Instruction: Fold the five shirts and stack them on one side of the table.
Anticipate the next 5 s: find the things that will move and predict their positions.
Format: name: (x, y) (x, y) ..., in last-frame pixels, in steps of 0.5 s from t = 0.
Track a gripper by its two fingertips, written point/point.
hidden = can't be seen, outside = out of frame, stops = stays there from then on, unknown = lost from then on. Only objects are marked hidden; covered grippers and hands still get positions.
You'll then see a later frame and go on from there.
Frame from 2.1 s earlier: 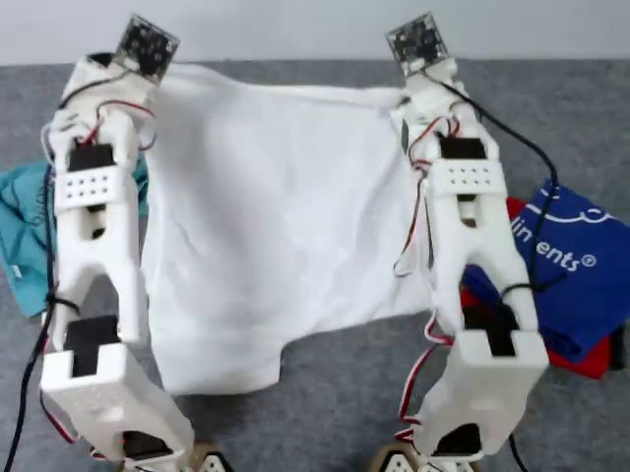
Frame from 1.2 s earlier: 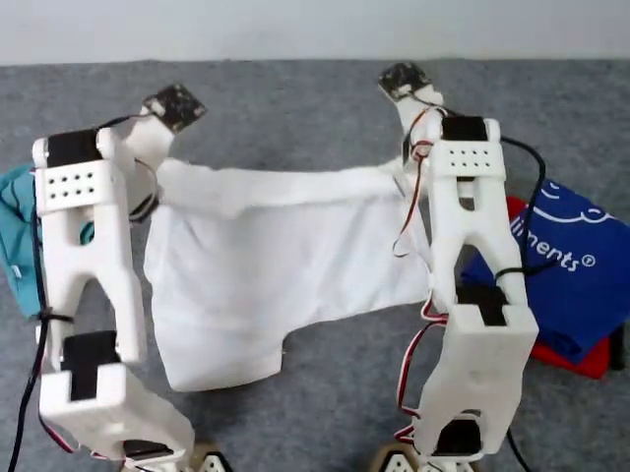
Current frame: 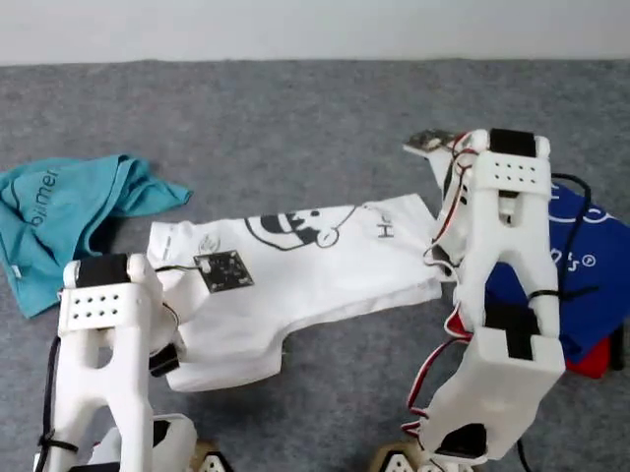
left gripper: (177, 348)/(181, 354) (177, 329)/(182, 366) (128, 283)/(150, 287) (150, 268)/(177, 256) (138, 272)/(151, 264) (101, 264)/(116, 259) (25, 287)/(39, 285) (2, 324)/(10, 321) (12, 342)/(22, 338) stops
right gripper: (441, 273)/(447, 273) (441, 259)/(458, 283) (421, 214)/(453, 218) (384, 197)/(418, 199) (405, 197)/(419, 197) (370, 183)/(387, 183) (309, 202)/(327, 204) (244, 290)/(260, 300) (212, 369)/(231, 385) (203, 368)/(217, 387) (204, 358)/(209, 362)

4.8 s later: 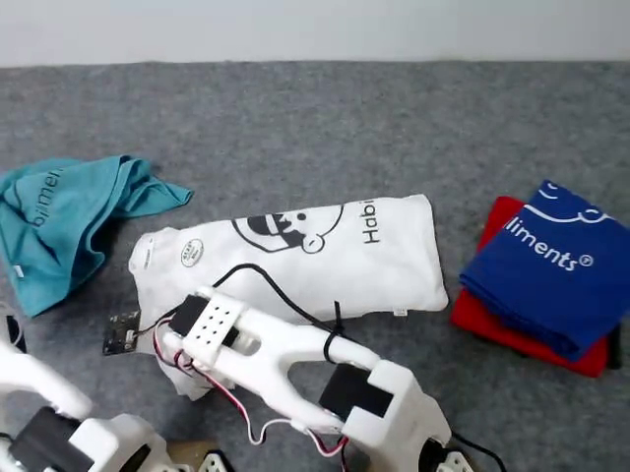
white printed shirt: (276, 280) (281, 273) (286, 266) (288, 264) stops
left gripper: (12, 342)/(22, 338) (12, 342)/(22, 338) (12, 342)/(22, 338) (12, 342)/(22, 338) (12, 342)/(22, 338) (11, 342)/(21, 338) (8, 341)/(17, 337) (10, 338)/(20, 334) (16, 337)/(25, 333) (19, 341)/(29, 337) (25, 348)/(34, 344)
right gripper: (205, 375)/(210, 380) (203, 332)/(208, 336) (203, 292)/(209, 294) (209, 263)/(220, 257) (191, 283)/(204, 271) (194, 274)/(207, 262) (203, 263)/(217, 253) (221, 281)/(239, 279) (246, 271)/(265, 276) (291, 236)/(311, 241) (384, 228)/(408, 238)

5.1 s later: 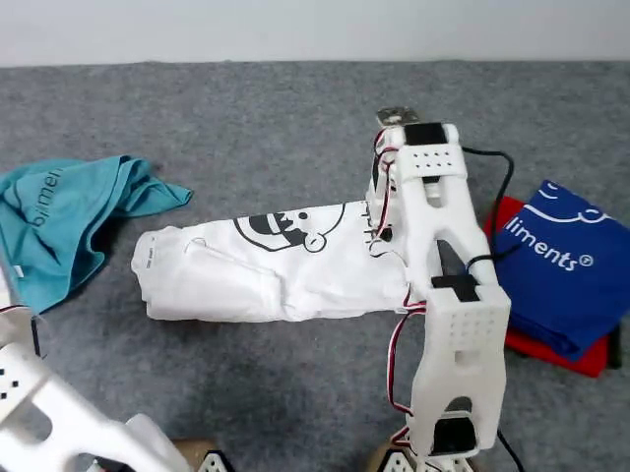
white printed shirt: (292, 264) (292, 264) (288, 264) (249, 267) (226, 268) (217, 268) (217, 269) (217, 271) (215, 274) (211, 278) (210, 280)
right gripper: (379, 234)/(406, 244) (401, 248)/(412, 251) (393, 242)/(400, 244) (280, 242)/(287, 243) (216, 257)/(224, 255) (185, 263)/(200, 256) (173, 262)/(200, 250) (152, 301)/(174, 288) (151, 315)/(171, 303) (164, 312)/(182, 301) (185, 261)/(202, 253)

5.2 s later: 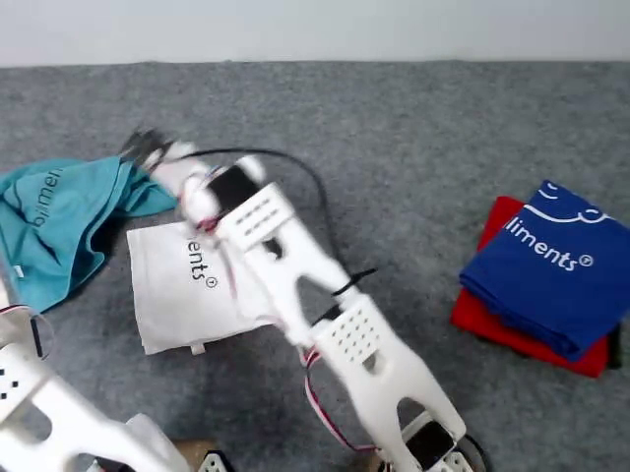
white printed shirt: (210, 280) (215, 277) (215, 277) (215, 277) (215, 278) (218, 278) (235, 271) (272, 258) (310, 245) stops
left gripper: (26, 348)/(35, 344) (26, 348)/(35, 344) (26, 348)/(35, 344) (26, 348)/(35, 344) (26, 348)/(35, 344) (26, 348)/(35, 344) (29, 346)/(39, 342) (37, 340)/(47, 336) (46, 334)/(55, 331) stops
right gripper: (195, 228)/(213, 221) (263, 208)/(281, 206) (244, 214)/(268, 221) (254, 244)/(281, 254) (239, 279)/(260, 283) (255, 286)/(271, 287) (276, 263)/(291, 262) (301, 229)/(318, 228) (327, 194)/(344, 194) (326, 243)/(345, 253) (286, 297)/(306, 300)

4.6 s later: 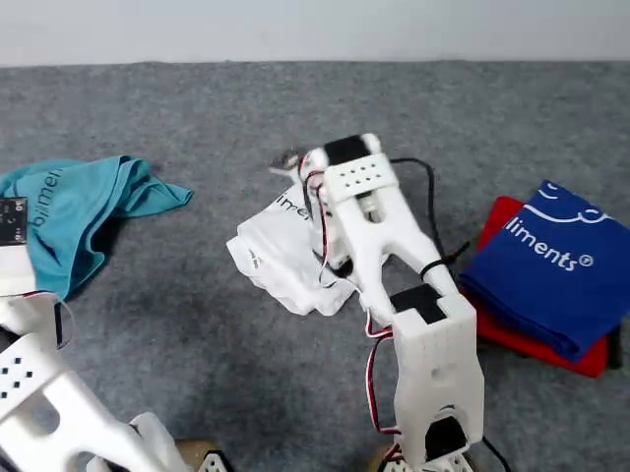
white printed shirt: (317, 242) (314, 245) (313, 245) (313, 245) (313, 245) (314, 244) (316, 241) (372, 228) (442, 214) (506, 226) (564, 256)
right gripper: (325, 258)/(344, 269) (283, 289)/(304, 293) (276, 251)/(306, 262) (297, 228)/(351, 247) (301, 242)/(384, 266) (302, 240)/(375, 267) (319, 245)/(344, 259) (377, 228)/(390, 238) (444, 206)/(456, 214) (520, 208)/(531, 217) (601, 228)/(612, 239)

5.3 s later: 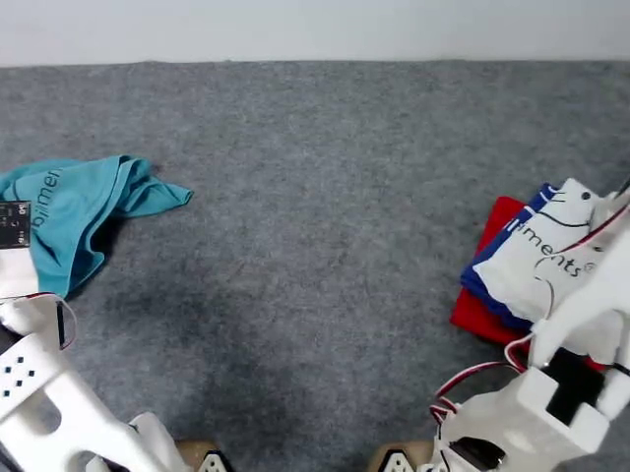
teal shirt: (71, 218) (71, 218) (71, 218) (71, 218) (71, 218) (72, 218) (79, 215) (112, 214) (213, 230) (276, 253) (278, 256)
left gripper: (50, 333)/(60, 330) (52, 335)/(61, 332) (58, 324)/(69, 321) (63, 307)/(80, 301) (61, 293)/(91, 278) (71, 280)/(94, 270) (94, 253)/(108, 249) (162, 217)/(170, 216) (314, 233)/(324, 240) (316, 234)/(337, 248) (222, 189)/(251, 192)
right gripper: (597, 234)/(622, 258) (527, 247)/(555, 272) (502, 253)/(532, 275) (498, 270)/(527, 288) (479, 314)/(502, 325) (475, 324)/(496, 333) stops

